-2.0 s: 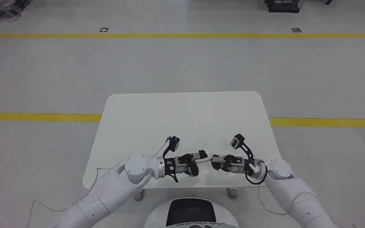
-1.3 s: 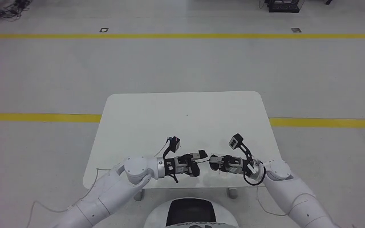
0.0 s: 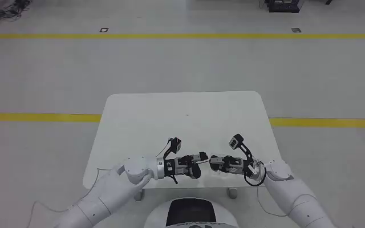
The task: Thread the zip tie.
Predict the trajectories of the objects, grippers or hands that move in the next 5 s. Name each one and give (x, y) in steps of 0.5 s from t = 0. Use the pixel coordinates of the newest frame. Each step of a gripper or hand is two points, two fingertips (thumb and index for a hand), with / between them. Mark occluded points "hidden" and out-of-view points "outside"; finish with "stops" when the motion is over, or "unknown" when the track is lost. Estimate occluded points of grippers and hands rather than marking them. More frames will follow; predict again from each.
black zip tie: (203, 162) (202, 164) (201, 165) (200, 165) (200, 165) (199, 165) (198, 164) (198, 164) (196, 163) (189, 160) (184, 158)
robot's left gripper: (199, 172)/(205, 155) (205, 166)/(207, 162) (206, 165)/(207, 163) (206, 165)/(207, 164) (207, 165)/(207, 165) (206, 165)/(206, 165) (202, 164)/(202, 164) (204, 163)/(205, 163) (204, 163)/(204, 163) (190, 158)/(190, 158) (189, 158)/(189, 158)
robot's right gripper: (209, 161)/(209, 161) (209, 162)/(209, 162) (207, 163)/(207, 164) (207, 164)/(207, 164) (206, 164)/(206, 164) (215, 152)/(209, 166) (218, 150)/(210, 168) (218, 150)/(210, 168) (218, 150)/(210, 168) (218, 150)/(210, 168) (215, 147)/(211, 164)

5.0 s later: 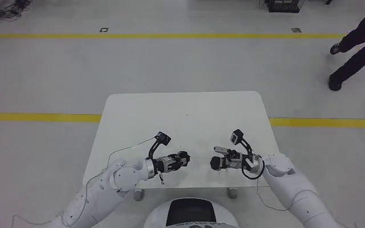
robot's right gripper: (215, 147)/(211, 164) (205, 144)/(219, 153) (204, 145)/(221, 152) (204, 156)/(226, 151) (203, 166)/(224, 154) (204, 171)/(225, 157) (205, 170)/(225, 157) (209, 168)/(221, 160) (212, 170)/(222, 163) stops

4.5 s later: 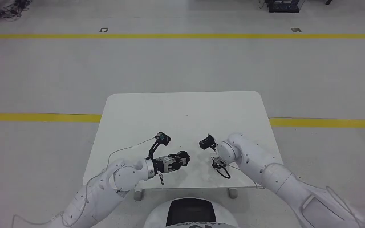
black zip tie: (221, 163) (221, 163) (221, 163) (221, 163) (221, 163) (221, 163) (221, 163) (220, 163) (219, 161) (217, 158) (215, 148)
robot's right gripper: (213, 168)/(222, 162) (213, 168)/(222, 162) (214, 167)/(219, 164) (216, 165)/(219, 163) (218, 166)/(220, 165) (218, 166)/(220, 164) (217, 166)/(220, 164) (216, 166)/(220, 163) (218, 165)/(219, 165) (219, 161)/(219, 160) (221, 150)/(221, 150)

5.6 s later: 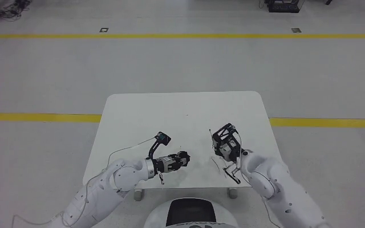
black zip tie: (212, 137) (207, 140) (203, 142) (201, 143) (200, 143) (198, 143) stops
robot's left gripper: (189, 158)/(189, 158) (190, 161)/(190, 161) (193, 157)/(193, 157) (193, 153)/(193, 153) stops
robot's right gripper: (212, 138)/(212, 138) (206, 139)/(206, 139) (201, 141)/(202, 141) (202, 141)/(202, 141) (201, 141)/(201, 141) (198, 142)/(198, 141) stops

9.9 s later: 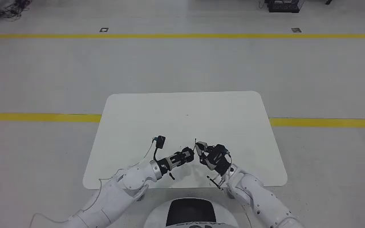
black zip tie: (188, 153) (188, 153) (188, 153) (188, 160) (189, 163) (193, 164) (196, 166) (195, 169) (192, 173) stops
black zip tie: (195, 145) (202, 142) (204, 142) (209, 155) (213, 157) (214, 157) (214, 157) (214, 157) (214, 157) (212, 160) (209, 166)
robot's left gripper: (193, 152)/(193, 151) (193, 152)/(193, 151) (193, 151)/(193, 151) (192, 158)/(192, 158) (194, 161)/(194, 161) (197, 164)/(197, 164) (201, 166)/(202, 166) (198, 168)/(198, 168) (197, 173)/(197, 173) stops
robot's right gripper: (195, 144)/(195, 143) (202, 141)/(202, 141) (203, 141)/(203, 141) (209, 154)/(209, 154) (214, 156)/(214, 156) (214, 156)/(214, 156) (214, 156)/(214, 156) (214, 156)/(214, 156) (214, 156)/(214, 156) (209, 159)/(209, 158) (206, 168)/(206, 168)

